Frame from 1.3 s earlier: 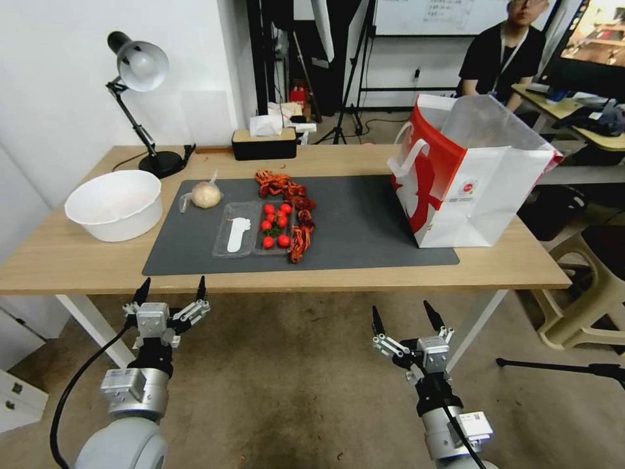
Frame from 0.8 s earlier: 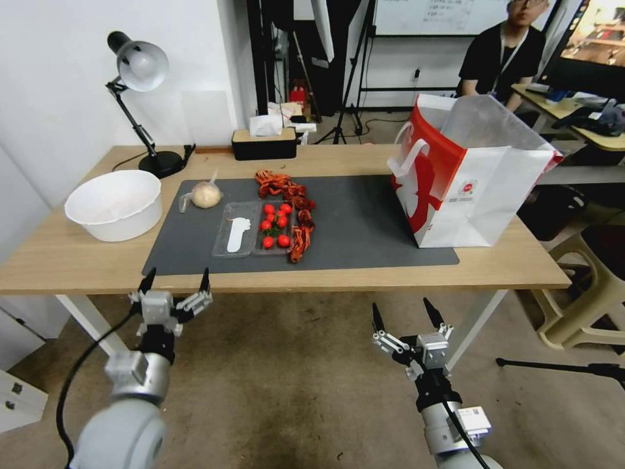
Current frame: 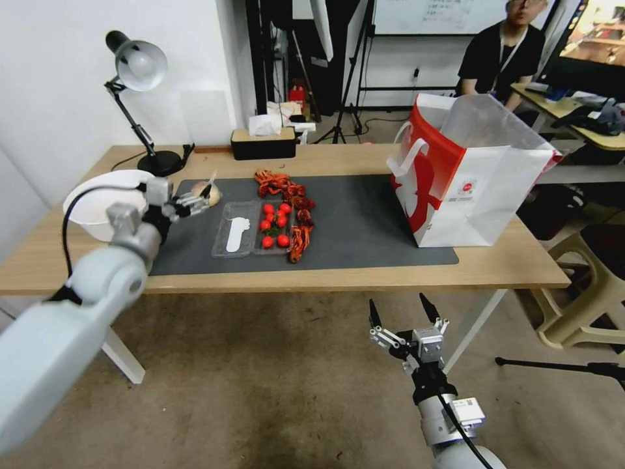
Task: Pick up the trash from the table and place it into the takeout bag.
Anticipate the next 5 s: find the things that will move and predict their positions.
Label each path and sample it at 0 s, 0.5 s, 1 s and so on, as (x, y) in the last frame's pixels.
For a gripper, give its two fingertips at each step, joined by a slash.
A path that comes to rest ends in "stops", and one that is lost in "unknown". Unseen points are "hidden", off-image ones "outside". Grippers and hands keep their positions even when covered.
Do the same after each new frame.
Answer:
beige round item in clear plastic wrap: (204, 194) (204, 194) (204, 194) (204, 194) (204, 194) (206, 193) (233, 167) (287, 130) (389, 104) (490, 78) hidden
robot's left gripper: (169, 178)/(210, 184) (189, 169)/(226, 177) (192, 175)/(227, 183) (185, 185)/(220, 190) (189, 195)/(222, 195) (199, 197)/(221, 196) (221, 169)/(225, 168) (306, 117)/(308, 117) (417, 72)/(420, 73) (505, 76)/(508, 77) (508, 84)/(516, 87)
robot's right gripper: (421, 293)/(372, 299) (425, 296)/(376, 302) (428, 296)/(379, 301) (427, 297)/(379, 302) (427, 297)/(379, 302) (427, 298)/(378, 304) (425, 297)/(376, 303) (424, 298)/(375, 304) (431, 301)/(381, 306) stops

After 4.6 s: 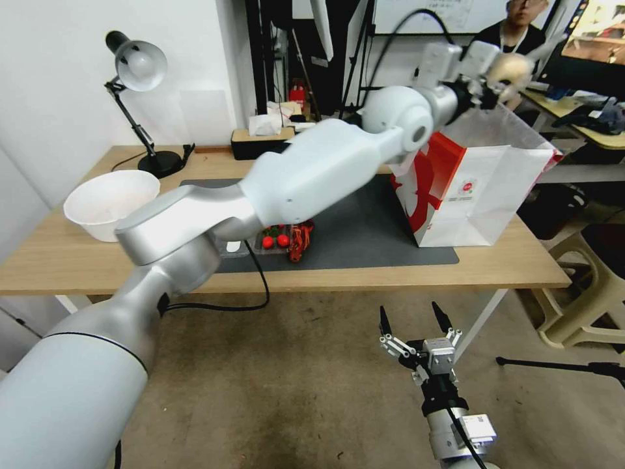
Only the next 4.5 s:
robot's left gripper: (511, 80)/(515, 81) (497, 88)/(514, 93) (481, 90)/(529, 107) (459, 82)/(509, 98) (375, 119)/(415, 140) (281, 163)/(319, 180) (214, 221)/(257, 229) (174, 272)/(221, 275) (170, 285)/(217, 288) (158, 294)/(206, 294)
robot's right gripper: (433, 302)/(383, 306) (434, 301)/(384, 305) (432, 301)/(382, 305) (429, 302)/(380, 306) (432, 307)/(381, 310) (431, 307)/(380, 310) (430, 305)/(379, 308) (428, 302)/(378, 306) (441, 295)/(393, 297) (440, 293)/(393, 296)

